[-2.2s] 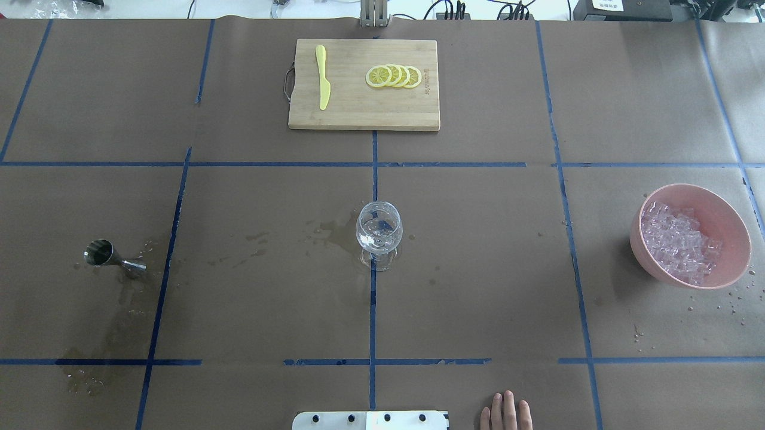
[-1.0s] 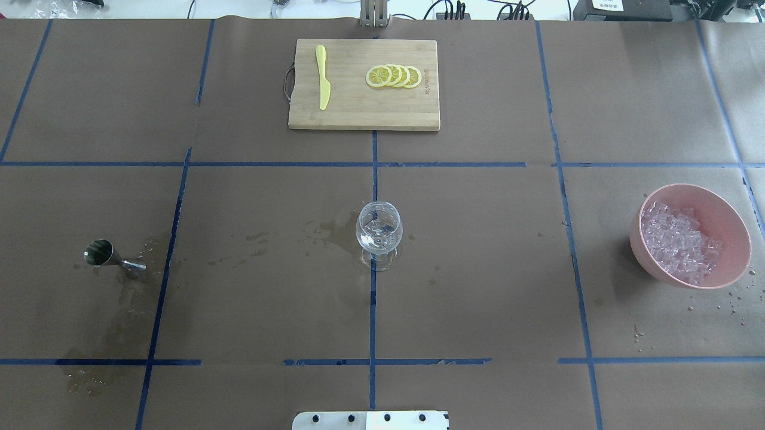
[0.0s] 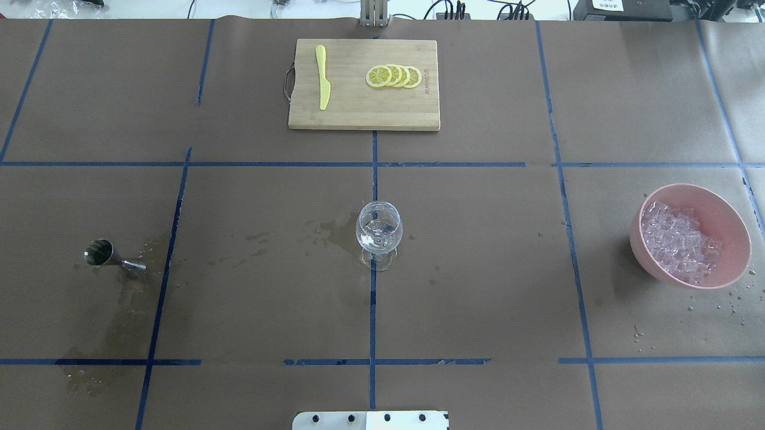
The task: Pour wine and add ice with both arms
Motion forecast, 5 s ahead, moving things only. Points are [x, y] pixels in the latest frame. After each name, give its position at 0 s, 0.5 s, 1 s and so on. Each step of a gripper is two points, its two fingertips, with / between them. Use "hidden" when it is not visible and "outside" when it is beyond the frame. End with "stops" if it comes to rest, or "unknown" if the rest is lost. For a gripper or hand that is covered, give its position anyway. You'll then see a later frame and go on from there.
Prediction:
robot's left gripper: outside outside outside outside outside/[3, 223] outside/[16, 248] outside/[37, 280] [28, 290]/[72, 303] [54, 304]/[98, 313] [67, 292]/[114, 301] [83, 287]/[130, 295]

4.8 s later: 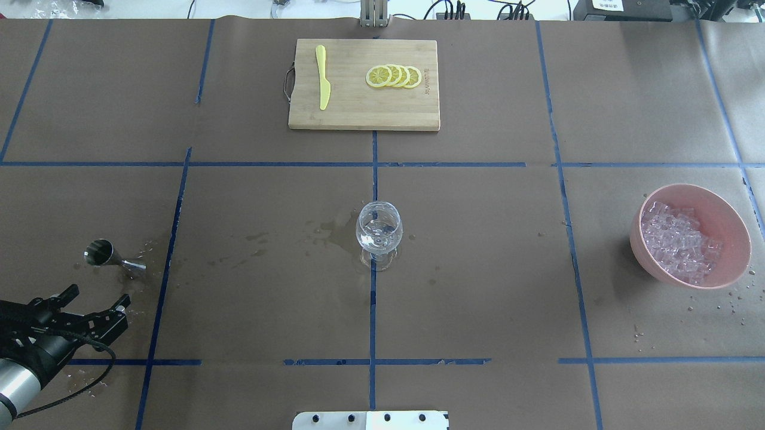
steel jigger: [112, 257] [112, 257] [112, 257] [112, 257] [112, 257] [112, 257] [112, 257] [112, 257] [112, 253] [111, 248] [109, 242]
robot's left gripper: [79, 289]/[127, 298] [85, 282]/[132, 288] [78, 273]/[127, 278] [86, 275]/[135, 280] [92, 277]/[139, 281] [91, 270]/[138, 273] [97, 264]/[143, 266] [104, 255]/[139, 256] [108, 251]/[141, 252] [119, 247]/[133, 247] [119, 227]/[131, 228]

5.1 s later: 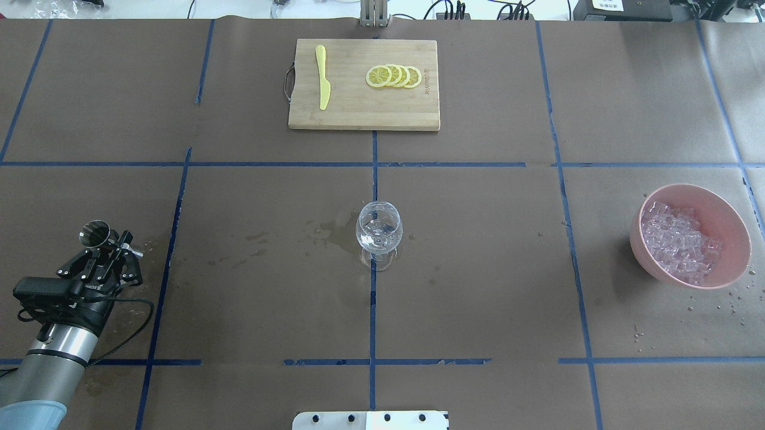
steel jigger: [109, 240] [174, 210] [251, 200] [306, 198] [326, 202] [345, 205] [344, 200] [346, 201] [340, 199] [335, 196] [336, 192]
robot's left gripper: [122, 222]/[134, 223] [181, 197]/[193, 200] [262, 190]/[274, 194] [311, 187]/[322, 193] [336, 199]/[346, 207] [338, 196]/[346, 205] [333, 191]/[339, 201] [337, 190]/[342, 201] [334, 186]/[336, 198] [333, 185]/[333, 197] [339, 178]/[338, 189]

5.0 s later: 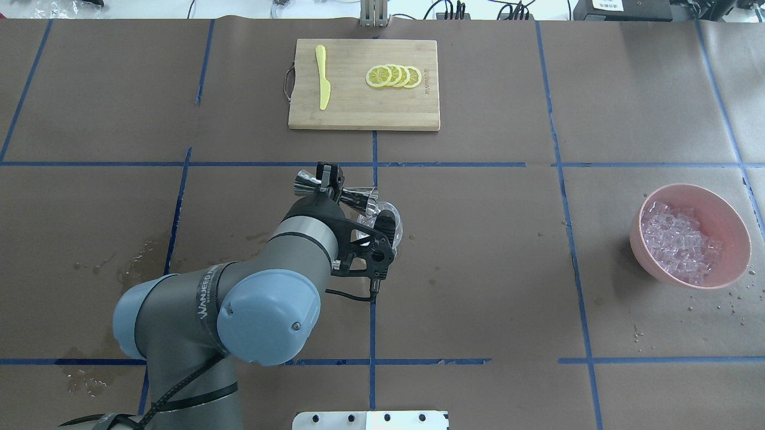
steel jigger: [336, 192] [340, 186] [328, 183] [314, 181] [276, 186] [206, 200] [139, 216] [90, 239] [85, 250] [86, 251] [91, 254]
robot's left gripper: [339, 178]/[338, 190] [344, 174]/[340, 185] [343, 166]/[338, 178] [312, 165]/[313, 177] [251, 184]/[258, 193] [189, 201]/[200, 206] [136, 220]/[147, 221] [100, 235]/[111, 235] [97, 244]/[107, 244] [98, 246]/[108, 246] [109, 249]/[119, 249]

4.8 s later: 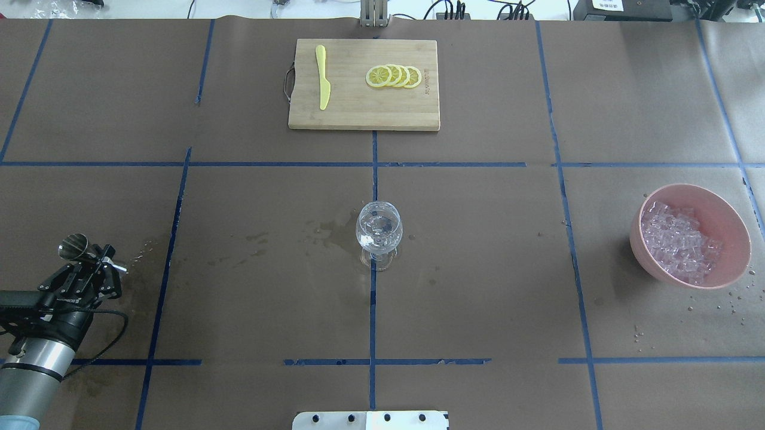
steel jigger: [88, 253] [95, 256] [98, 259] [101, 263] [105, 270] stops
robot's left gripper: [106, 248]/[117, 248] [109, 251]/[120, 251] [111, 253]/[121, 253] [110, 254]/[125, 255] [94, 261]/[139, 265] [93, 272]/[139, 280] [73, 284]/[118, 299] [53, 289]/[93, 314] [3, 278]/[39, 311] outside outside
robot's right gripper: outside outside outside outside outside outside outside outside outside [731, 185]/outside [684, 212]/[728, 205]

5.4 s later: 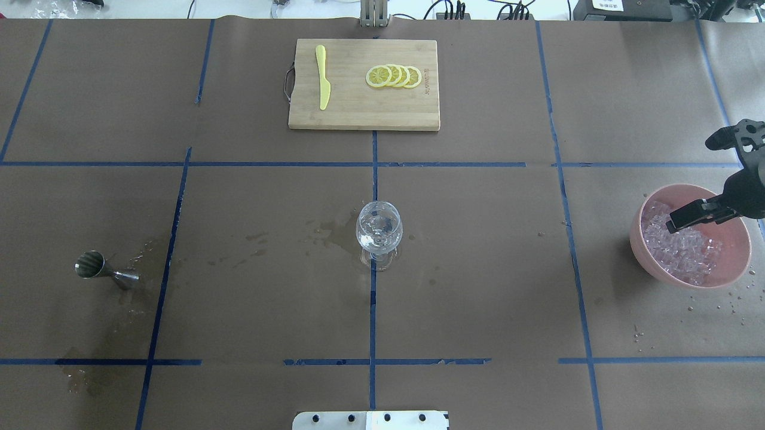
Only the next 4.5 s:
clear ice cube: [679, 245] [679, 245] [683, 247] [679, 222] [658, 187] [567, 184] [438, 195] [384, 202] [379, 222] [379, 228]
robot's right gripper: [674, 231]/[718, 222] [667, 243]/[702, 237] [685, 250]/[699, 248] [689, 223]/[702, 222] [641, 177]/[654, 180] [539, 174]/[553, 179] [424, 193]/[439, 199] [376, 194]/[391, 201] [368, 192]/[399, 206] [382, 182]/[433, 206]

